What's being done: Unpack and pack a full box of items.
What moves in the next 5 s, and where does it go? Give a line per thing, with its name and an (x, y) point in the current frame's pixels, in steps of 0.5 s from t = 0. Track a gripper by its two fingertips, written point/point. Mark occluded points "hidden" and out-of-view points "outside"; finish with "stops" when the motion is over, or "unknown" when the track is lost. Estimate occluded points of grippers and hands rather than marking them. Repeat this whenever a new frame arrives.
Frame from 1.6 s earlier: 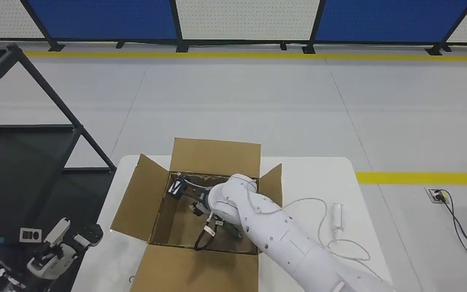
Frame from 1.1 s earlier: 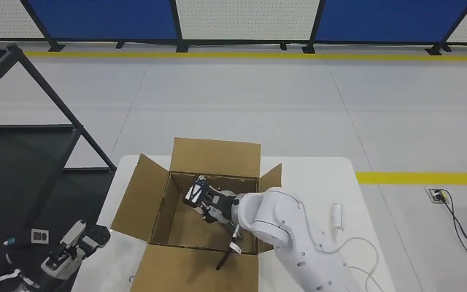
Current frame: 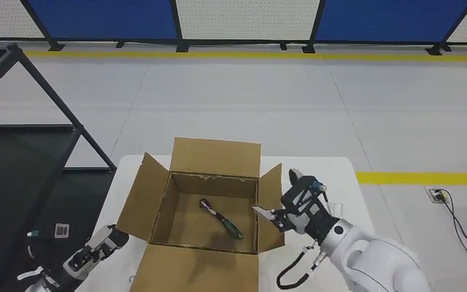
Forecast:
small white bottle: (337, 220) hidden (337, 220) (337, 220) (337, 219) (336, 208) (319, 193) (242, 189) (207, 200) (204, 212) (205, 214)
robot's left gripper: (123, 230)/(107, 228) (116, 225)/(101, 221) (117, 224)/(102, 221) (116, 224)/(101, 221) (114, 225)/(98, 222) (113, 225)/(97, 222) (114, 226)/(98, 224) (112, 228)/(94, 226) (104, 230)/(81, 227) (100, 231)/(76, 227) (99, 229)/(75, 226)
robot's right gripper: (252, 211)/(293, 171) (303, 206)/(352, 190) (324, 207)/(368, 213) (320, 214)/(356, 220) (325, 218)/(348, 222) (330, 221)/(340, 222) (323, 190)/(332, 190) (239, 191)/(248, 182) (201, 212)/(207, 203) (206, 220)/(211, 212) (206, 222)/(212, 214)

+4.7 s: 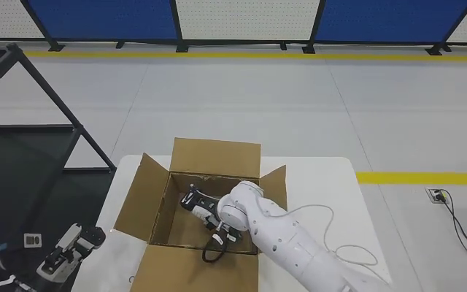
small white bottle: (205, 215) (205, 214) (204, 212) (198, 223) (193, 234) (188, 243) stops
robot's left gripper: (99, 230)/(75, 226) (99, 229)/(75, 226) (100, 229)/(77, 225) (99, 229)/(75, 225) (100, 229)/(76, 225) (101, 228)/(76, 226) (104, 229)/(73, 229) (109, 226)/(82, 225) (123, 223)/(100, 224) (145, 227)/(132, 228) (159, 229)/(153, 229)
robot's right gripper: (207, 222)/(212, 214) (205, 221)/(212, 212) (203, 221)/(212, 209) (203, 222)/(213, 208) (197, 218)/(207, 204) (186, 228)/(202, 191) (190, 237)/(207, 191) (186, 232)/(204, 180) (224, 226)/(244, 171) (248, 223)/(270, 174) (266, 209)/(289, 178)

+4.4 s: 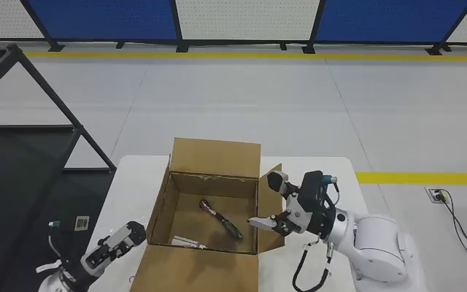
robot's left gripper: (141, 227)/(126, 228) (157, 228)/(150, 228) (164, 232)/(160, 232) (164, 234)/(161, 232) (158, 228)/(155, 219) (159, 229)/(159, 218) (159, 230)/(160, 218) (153, 226)/(146, 218) (117, 239)/(92, 239) (106, 275)/(86, 275) (117, 285)/(109, 280)
robot's right gripper: (248, 223)/(270, 174) (261, 210)/(285, 174) (269, 221)/(286, 197) (234, 227)/(248, 196) (207, 208)/(225, 190) (205, 209)/(224, 195) (206, 211)/(226, 197) (211, 208)/(227, 190) (221, 226)/(233, 189) (226, 216)/(242, 184) (243, 188)/(260, 171)

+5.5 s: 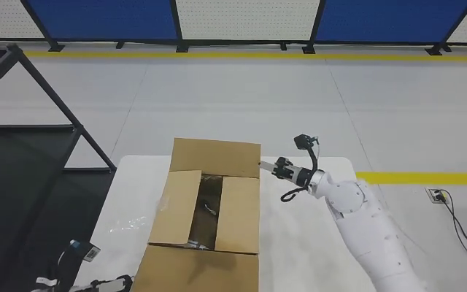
cardboard box: (207, 213) (206, 214) (204, 217) (200, 220) (199, 223) stops
robot's left gripper: (132, 286)/(122, 283) (136, 286)/(119, 287) (134, 280)/(110, 284) (132, 269)/(107, 268) (134, 258)/(107, 247) (140, 248)/(117, 229) (146, 240)/(124, 212) (148, 237)/(129, 207) (150, 238)/(129, 210) (152, 233)/(132, 204) (153, 232)/(132, 203)
robot's right gripper: (259, 164)/(278, 163) (243, 167)/(257, 165) (242, 173)/(248, 160) (237, 182)/(243, 162) (235, 195)/(241, 169) (231, 205)/(236, 175) (225, 211)/(230, 188) (225, 200)/(231, 192) (227, 199)/(229, 198) (235, 190)/(233, 205) (229, 202)/(233, 217)

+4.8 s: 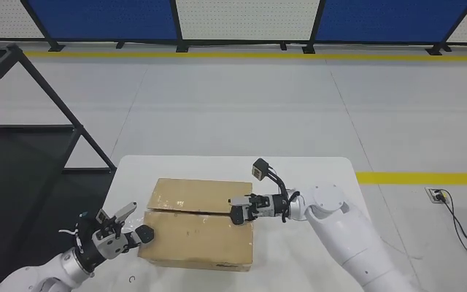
cardboard box: (198, 224) (198, 224) (198, 224) (198, 224) (206, 224) (211, 223) stops
robot's left gripper: (152, 233)/(133, 202) (131, 235)/(105, 211) (135, 238)/(116, 215) (138, 235)/(126, 211) (146, 231)/(135, 208) (152, 229)/(139, 207) (130, 246)/(104, 220) (131, 243)/(113, 216) (147, 240)/(131, 210) (163, 237)/(147, 204) (160, 228)/(138, 198)

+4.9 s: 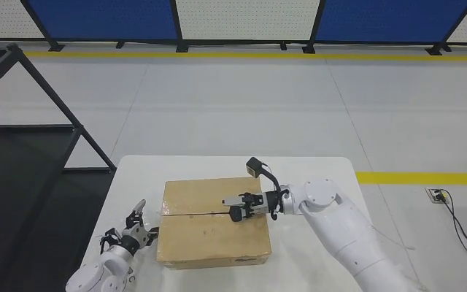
robot's left gripper: (162, 230)/(142, 199) (143, 219)/(113, 196) (129, 214)/(93, 194) (147, 219)/(121, 193) (137, 210)/(103, 190) (140, 218)/(111, 192) (144, 211)/(114, 186) (126, 206)/(86, 188) (110, 213)/(63, 201) (107, 209)/(58, 198) (113, 208)/(68, 194)

